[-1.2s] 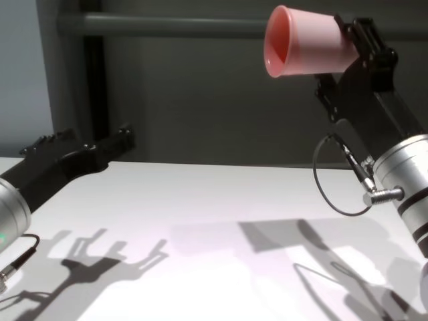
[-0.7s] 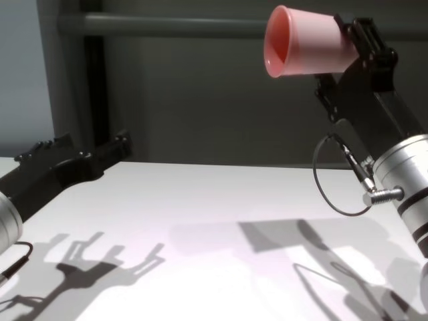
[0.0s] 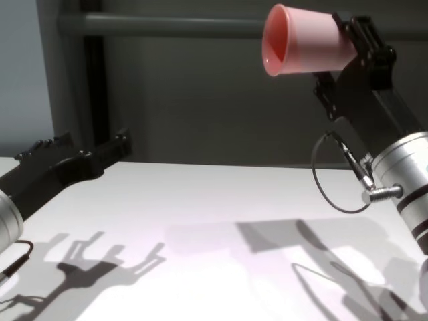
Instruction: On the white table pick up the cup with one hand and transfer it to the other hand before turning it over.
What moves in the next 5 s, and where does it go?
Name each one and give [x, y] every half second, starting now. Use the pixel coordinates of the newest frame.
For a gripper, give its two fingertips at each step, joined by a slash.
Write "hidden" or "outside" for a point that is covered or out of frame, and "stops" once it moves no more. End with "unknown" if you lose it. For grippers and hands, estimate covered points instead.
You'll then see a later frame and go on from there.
pink plastic cup: [307, 41] [296, 48] [274, 89] [249, 133] [237, 174] [235, 203] [234, 210] [232, 209] [232, 211] [235, 217] [236, 219]
robot's right gripper: [330, 12]/[310, 56] [311, 16]/[304, 59] [280, 52]/[292, 85] [244, 104]/[271, 121] [222, 150]/[255, 154] [217, 183]/[251, 178] [215, 190]/[249, 183] [213, 187]/[247, 181] [214, 193]/[247, 186] [214, 197]/[252, 189] [213, 186]/[256, 177]

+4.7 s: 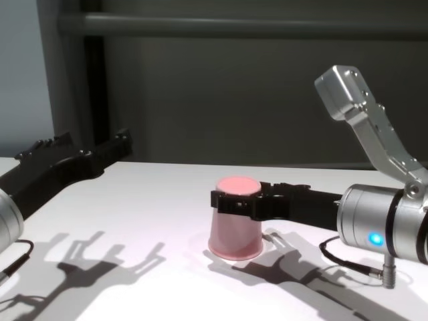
robot's right gripper: [214, 197]/[255, 188] [212, 171]/[256, 162] [232, 132]/[278, 120] [282, 122]/[332, 108] [325, 123]/[380, 109] [346, 132]/[403, 120] [351, 140]/[409, 128] [344, 149]/[401, 136] [338, 154]/[394, 142] stops

